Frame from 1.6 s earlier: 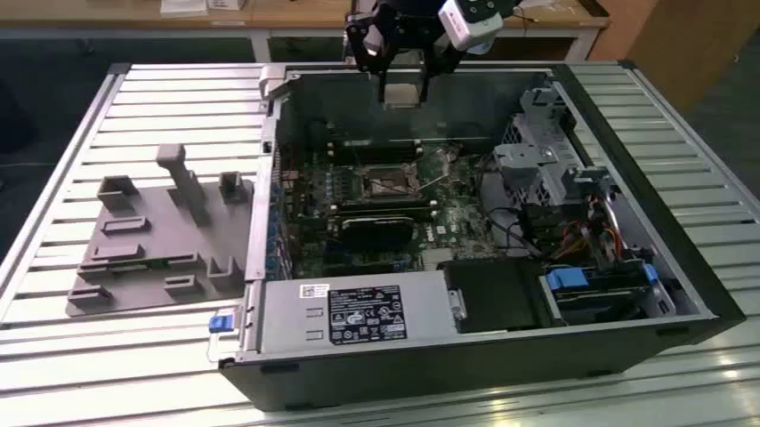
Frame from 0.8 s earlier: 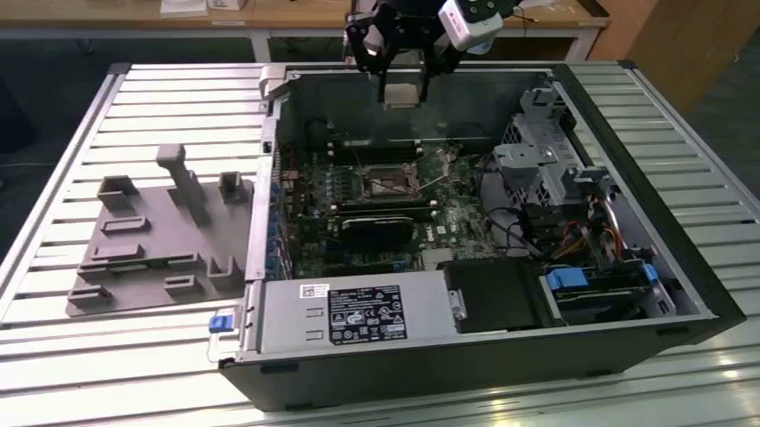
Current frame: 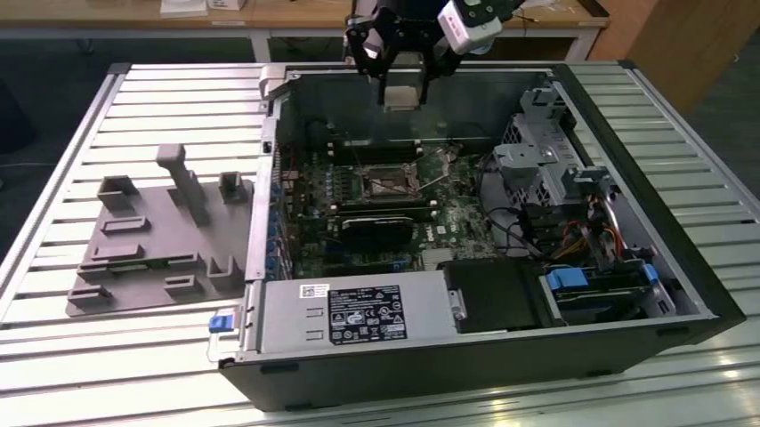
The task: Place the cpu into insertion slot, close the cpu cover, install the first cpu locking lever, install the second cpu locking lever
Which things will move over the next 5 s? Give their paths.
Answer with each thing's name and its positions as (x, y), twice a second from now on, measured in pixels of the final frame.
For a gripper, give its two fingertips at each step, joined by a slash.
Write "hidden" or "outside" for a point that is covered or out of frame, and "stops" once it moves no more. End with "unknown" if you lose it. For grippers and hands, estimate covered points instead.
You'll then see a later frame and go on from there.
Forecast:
silver CPU chip: (401, 97) (400, 102) (399, 107) (399, 112) (399, 116) (398, 121) (398, 125) (398, 131) (398, 134) (397, 137) (397, 140)
gripper: (417, 108)/(383, 107) (416, 112)/(383, 112) (415, 117)/(383, 117) (414, 122)/(382, 122) (414, 126)/(382, 126) (413, 130)/(382, 130) (412, 135)/(381, 135) (412, 139)/(381, 139) (411, 144)/(380, 144) stops

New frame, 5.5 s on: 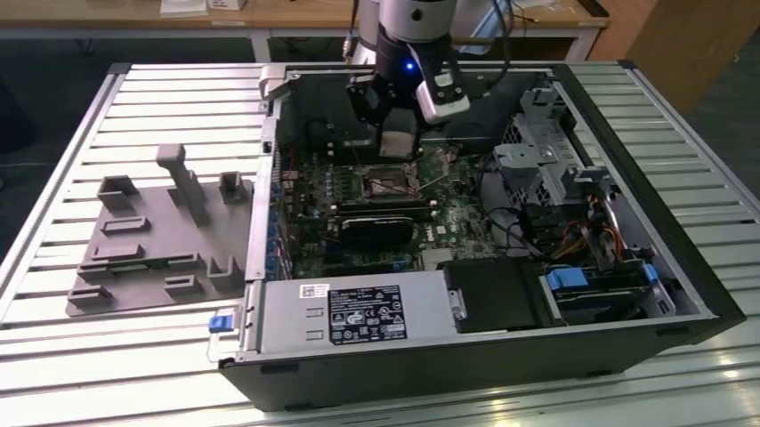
gripper: (412, 152)/(382, 148) (413, 154)/(383, 148) (413, 156)/(384, 148) (414, 157)/(385, 148) (414, 159)/(387, 148) (414, 161)/(388, 148) (414, 163)/(390, 148) (414, 165)/(391, 149) (414, 167)/(393, 150) stops

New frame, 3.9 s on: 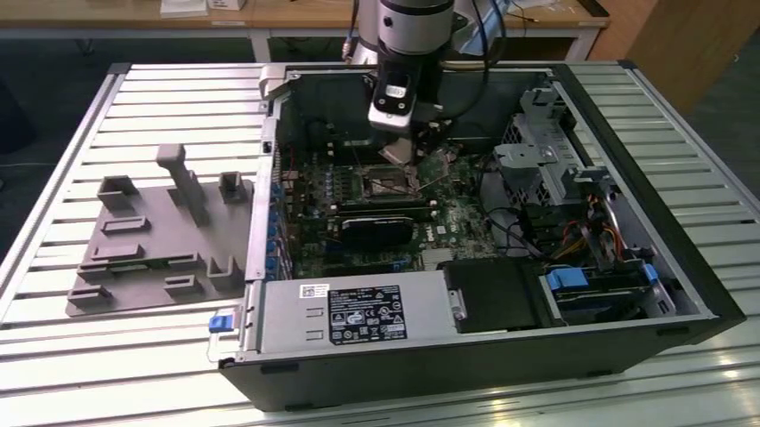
silver CPU chip: (399, 152) (399, 154) (400, 155) (400, 157) (400, 159) (400, 161) (400, 163) (399, 165) (398, 167) stops
gripper: (414, 167)/(393, 150) (413, 169)/(394, 151) (413, 172)/(396, 153) (412, 174)/(397, 155) (411, 177)/(399, 156) (410, 179)/(400, 158) (409, 182)/(402, 160) (407, 184)/(402, 162) (404, 184)/(399, 163) (402, 186)/(397, 165) (399, 189)/(394, 167)

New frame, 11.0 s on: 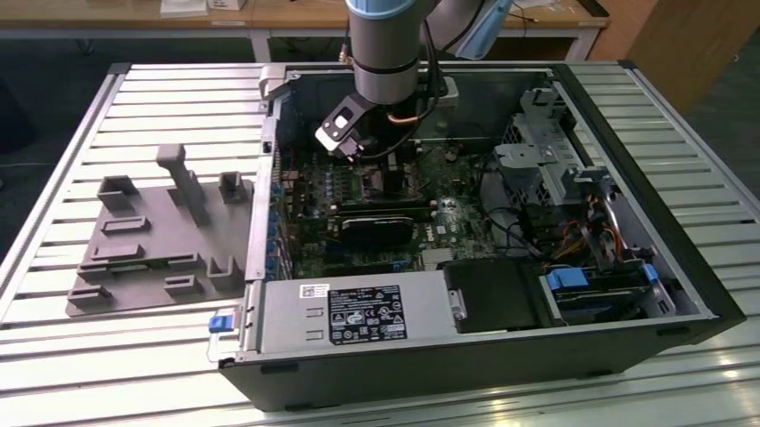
gripper: (390, 198)/(386, 174) (390, 196)/(387, 171) (390, 192)/(387, 167) (390, 192)/(387, 168) (390, 189)/(387, 172) (389, 185)/(388, 177) (389, 181)/(389, 181) (389, 181)/(389, 180) (389, 176)/(389, 176) (390, 171)/(390, 171) (390, 167)/(390, 167)

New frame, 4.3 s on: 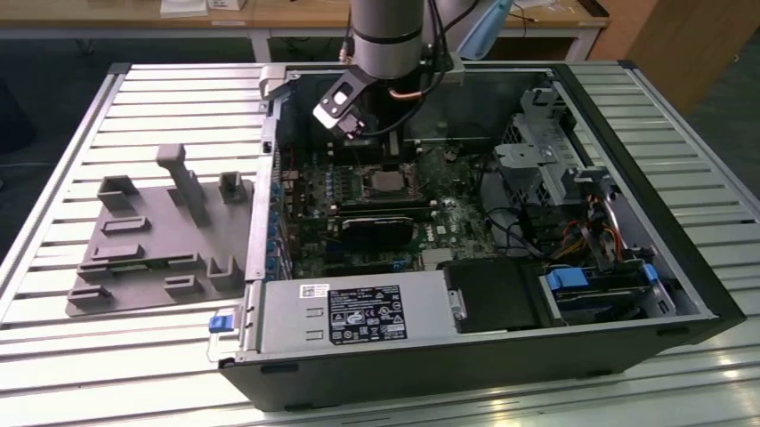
gripper: (390, 173)/(390, 173) (390, 168)/(390, 168) (391, 167)/(390, 166) (391, 167)/(390, 166) (391, 166)/(390, 166) (391, 164)/(391, 164) (391, 161)/(391, 160) (391, 160)/(391, 160) (394, 160)/(394, 160) (400, 160)/(400, 159) (409, 159)/(409, 159)

